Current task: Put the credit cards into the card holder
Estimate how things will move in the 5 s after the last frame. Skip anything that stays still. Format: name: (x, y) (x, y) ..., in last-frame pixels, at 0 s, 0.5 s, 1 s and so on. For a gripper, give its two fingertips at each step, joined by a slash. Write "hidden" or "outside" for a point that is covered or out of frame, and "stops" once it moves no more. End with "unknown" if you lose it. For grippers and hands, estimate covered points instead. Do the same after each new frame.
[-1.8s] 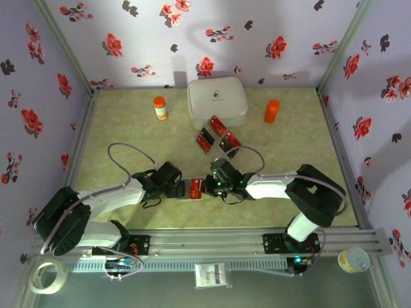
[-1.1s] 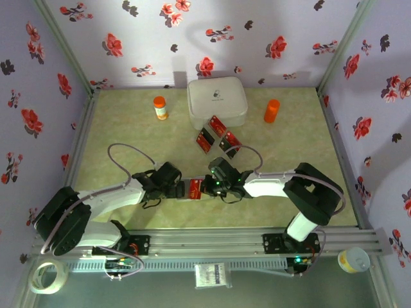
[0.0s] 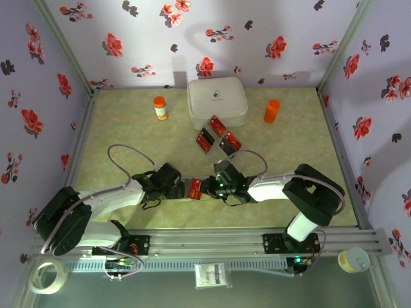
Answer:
red credit card: (195, 189) (194, 188) (194, 188) (195, 187) (195, 188) (194, 188) (192, 189) (191, 188) (191, 188) (186, 189) (184, 189)
robot's right gripper: (201, 189)/(204, 190) (200, 187)/(203, 188) (200, 187)/(201, 187) (201, 186)/(201, 186) (201, 187)/(201, 187) (201, 188)/(201, 188) (199, 187)/(199, 187) (196, 185)/(202, 187) (195, 179)/(196, 179) (193, 184)/(193, 184) (190, 183)/(190, 183)

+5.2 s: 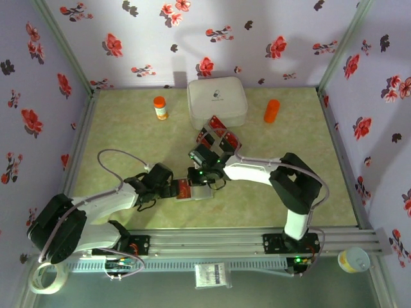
robot's left gripper: (152, 190)/(174, 187) (152, 189)/(174, 187) (152, 190)/(174, 187) (152, 190)/(174, 187) (152, 189)/(173, 187) (151, 187)/(173, 184) (158, 180)/(180, 177) (170, 184)/(192, 183) (170, 189)/(191, 188) stops
robot's right gripper: (191, 182)/(191, 182) (191, 186)/(192, 186) (190, 187)/(190, 187) (190, 187)/(190, 187) (189, 188)/(189, 188) (187, 184)/(188, 184) (203, 174)/(203, 174) (203, 178)/(203, 178) (199, 180)/(200, 180) (196, 181)/(196, 181) (196, 181)/(196, 181)

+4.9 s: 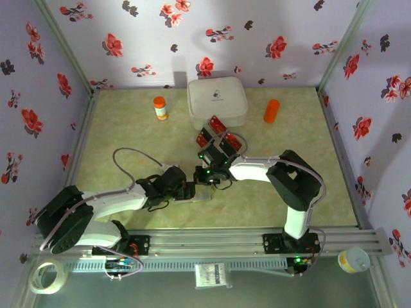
robot's left gripper: (170, 189)/(191, 189) (171, 188)/(193, 187) (172, 190)/(191, 190) (172, 189)/(191, 189) (172, 189)/(191, 189) (172, 189)/(192, 189) (161, 184)/(183, 182) (146, 183)/(167, 177) (144, 187)/(165, 181) (149, 189)/(170, 183) (152, 190)/(173, 184)
robot's right gripper: (195, 181)/(196, 181) (195, 181)/(196, 181) (195, 181)/(196, 181) (192, 176)/(200, 177) (192, 180)/(201, 181) (190, 180)/(199, 181) (185, 178)/(194, 180) (176, 184)/(185, 187) (173, 182)/(182, 185) (181, 181)/(184, 182) (185, 185)/(185, 185)

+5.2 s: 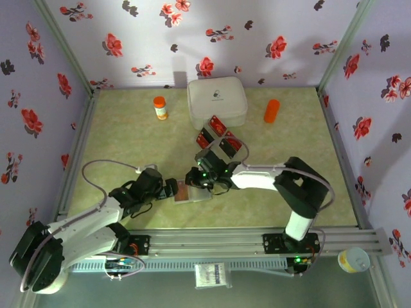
red credit card: (181, 191) (181, 191) (187, 187) (193, 184) (196, 184) stops
card holder with clear sleeves: (192, 190) (192, 190) (197, 188) (203, 186) (206, 185) stops
black credit card: (227, 148) (227, 148) (227, 148) (227, 148) (227, 148) (227, 148) (227, 148) (227, 148) (226, 149) (224, 158) (221, 166)
robot's left gripper: (153, 190)/(173, 185) (155, 188)/(175, 183) (155, 188)/(176, 183) (157, 188)/(177, 183) (158, 188)/(179, 183) (160, 188)/(180, 183) (157, 184)/(178, 180) (155, 183)/(177, 180) (155, 183)/(177, 180) (158, 179)/(180, 176) (169, 172)/(191, 175)
robot's right gripper: (187, 181)/(189, 182) (207, 180)/(218, 180) (216, 183)/(218, 183) (228, 184)/(229, 184) (231, 171)/(241, 172) (231, 141)/(241, 140) (229, 143)/(235, 142) (229, 146)/(233, 145) (228, 145)/(229, 145) (222, 140)/(223, 140) (219, 161)/(219, 161)

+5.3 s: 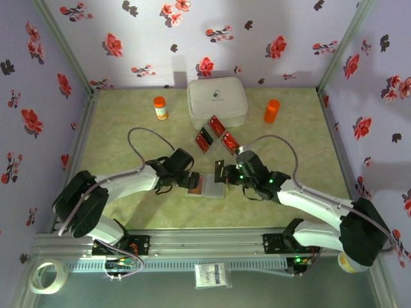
black credit card: (219, 171) (216, 173) (212, 176) (209, 176) (208, 177) (208, 178) stops
robot's right gripper: (223, 172)/(224, 172) (220, 175)/(221, 175) (215, 178)/(215, 178) (212, 177)/(213, 177) (212, 178)/(212, 178) stops

